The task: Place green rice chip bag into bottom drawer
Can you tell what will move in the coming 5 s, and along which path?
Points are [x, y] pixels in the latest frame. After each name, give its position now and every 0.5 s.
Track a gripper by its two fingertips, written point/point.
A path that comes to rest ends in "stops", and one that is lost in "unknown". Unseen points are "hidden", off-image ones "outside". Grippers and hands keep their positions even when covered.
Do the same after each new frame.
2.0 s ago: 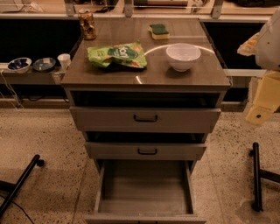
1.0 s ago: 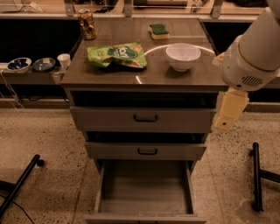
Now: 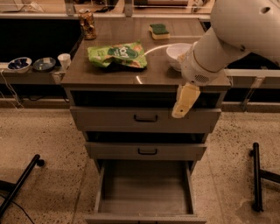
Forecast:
robot gripper: [176, 116]/[178, 59] [164, 110]/[166, 54] [152, 103]/[153, 49] [140, 96]/[143, 45] [134, 90]/[138, 40] [132, 85]/[137, 35] [133, 80]/[140, 31] [128, 76]/[134, 29] [122, 70]/[128, 26] [118, 69]/[123, 29] [117, 69]/[120, 39]

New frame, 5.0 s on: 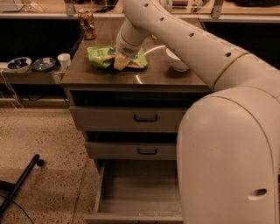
green rice chip bag: [117, 56] [116, 57] [109, 57] [98, 63] [87, 84] [116, 117] [136, 144] [146, 148] [155, 153] [163, 157] [166, 162]
robot gripper: [117, 69]/[120, 39] [118, 66]/[119, 51] [112, 61]/[112, 49] [103, 63]/[103, 52] [94, 87]/[94, 74] [123, 120]/[122, 109] [141, 147]/[142, 138] [150, 152]/[151, 143] [160, 156]/[160, 148] [167, 160]/[167, 154] [170, 166]/[170, 159]

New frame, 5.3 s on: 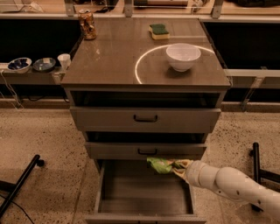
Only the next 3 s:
green rice chip bag: [168, 166] [168, 174] [167, 182] [161, 188] [146, 193] [146, 198] [148, 203]
robot gripper: [172, 169]/[172, 163] [172, 177]/[172, 170] [171, 185]/[172, 178] [166, 191]/[166, 185] [150, 196]/[150, 189] [148, 198]/[150, 190] [147, 206]/[153, 182]

